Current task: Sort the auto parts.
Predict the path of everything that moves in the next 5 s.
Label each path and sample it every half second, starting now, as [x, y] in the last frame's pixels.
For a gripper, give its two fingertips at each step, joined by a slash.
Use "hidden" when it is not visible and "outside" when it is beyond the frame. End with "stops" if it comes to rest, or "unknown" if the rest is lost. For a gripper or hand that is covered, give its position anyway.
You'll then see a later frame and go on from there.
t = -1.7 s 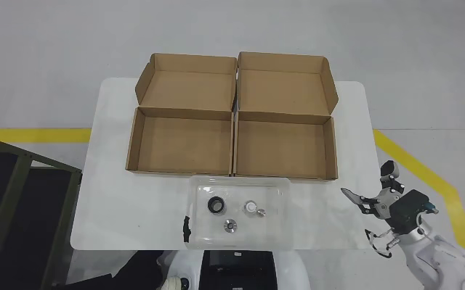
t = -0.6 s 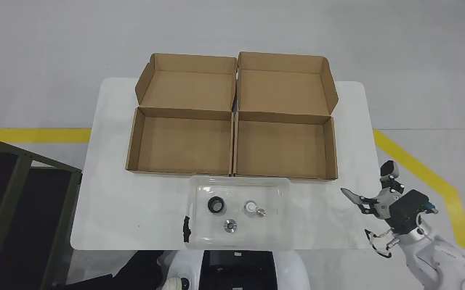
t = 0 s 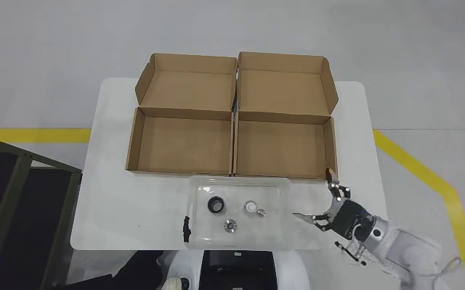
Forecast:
robot's right gripper: [293, 216]/[322, 170] [272, 231]/[293, 178] [258, 242]/[274, 186] [248, 255]/[259, 197] [242, 246]/[254, 190] [241, 241]/[252, 189] [241, 241]/[252, 190] [242, 237]/[253, 188] [241, 224]/[249, 192] [242, 212]/[246, 198] [240, 216]/[244, 200]

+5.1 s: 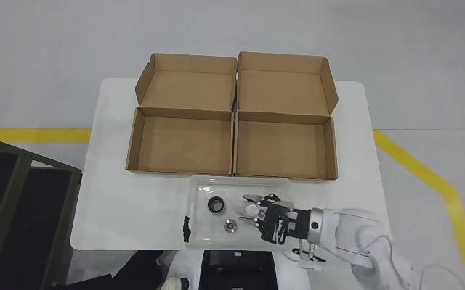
white plastic bottle: [248, 209] [262, 186] [303, 157] [299, 155] [296, 153] [271, 151] [252, 150] stops
robot's right gripper: [239, 216]/[243, 199] [253, 194]/[259, 174] [295, 165]/[301, 142] [312, 164]/[318, 139] [285, 160]/[294, 139] [255, 154]/[263, 140] [244, 149]/[252, 137] [244, 149]/[251, 139] [245, 148]/[252, 138] [240, 156]/[260, 131] [243, 173]/[271, 130]

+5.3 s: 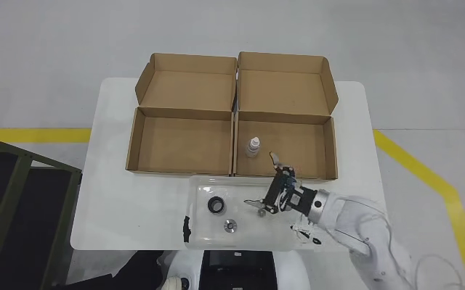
small silver-capped vial: [261, 213] [261, 213] [261, 213] hidden hidden hidden hidden hidden hidden [217, 199] [228, 166]
robot's right gripper: [245, 204]/[268, 155] [249, 235]/[264, 183] [252, 238]/[262, 188] [253, 230]/[262, 188] [257, 232]/[263, 194] [257, 224]/[261, 199] [258, 215]/[259, 210] [250, 210]/[251, 205] [227, 208]/[229, 202] [215, 203]/[216, 195] [230, 169]/[232, 161]

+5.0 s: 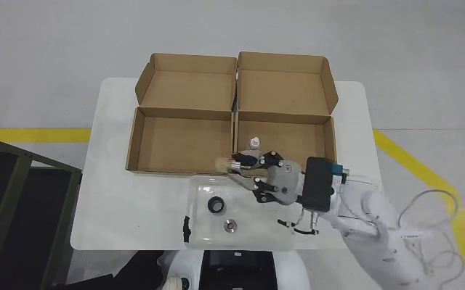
small silver-capped vial: [228, 166] [259, 153] [270, 153] [270, 141] [279, 142] [287, 143] hidden hidden hidden hidden [270, 149]
robot's right gripper: [230, 169]/[232, 161] [261, 157]/[263, 148] [273, 157]/[275, 148] [271, 144]/[274, 138] [281, 136]/[285, 132] [280, 143]/[283, 139] [274, 150]/[277, 146] [271, 151]/[274, 147] [262, 159]/[275, 139] [260, 162]/[279, 133] [252, 200]/[266, 159]

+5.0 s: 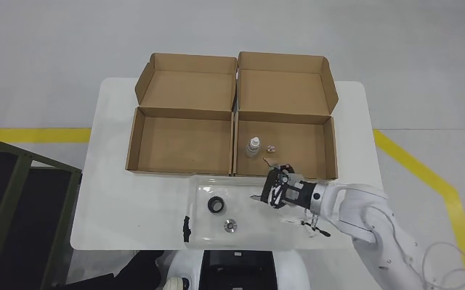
silver metal bushing: [230, 226] [230, 226] [230, 226] [230, 226] [230, 226] hidden hidden [228, 218] [219, 205] [217, 191] [230, 180]
robot's right gripper: [252, 200]/[266, 159] [243, 232]/[249, 187] [238, 236]/[241, 199] [236, 238]/[236, 207] [232, 240]/[232, 213] [229, 237]/[228, 216] [227, 231]/[227, 216] [225, 227]/[226, 210] [214, 216]/[216, 197] [209, 198]/[213, 175] [226, 178]/[233, 154]

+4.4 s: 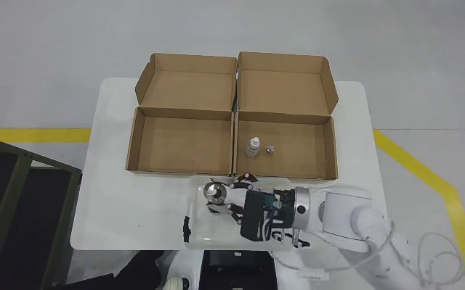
silver metal bushing: [215, 193] [227, 182] [239, 172] [227, 174] [209, 172] [193, 168] hidden hidden hidden hidden [195, 154]
robot's right gripper: [208, 203]/[212, 180] [221, 181]/[227, 158] [237, 177]/[244, 153] [218, 183]/[223, 160] [197, 181]/[202, 161] [184, 172]/[189, 156] [184, 155]/[189, 141] [187, 158]/[191, 145] [188, 160]/[195, 140] [178, 174]/[188, 138] [196, 214]/[202, 168]

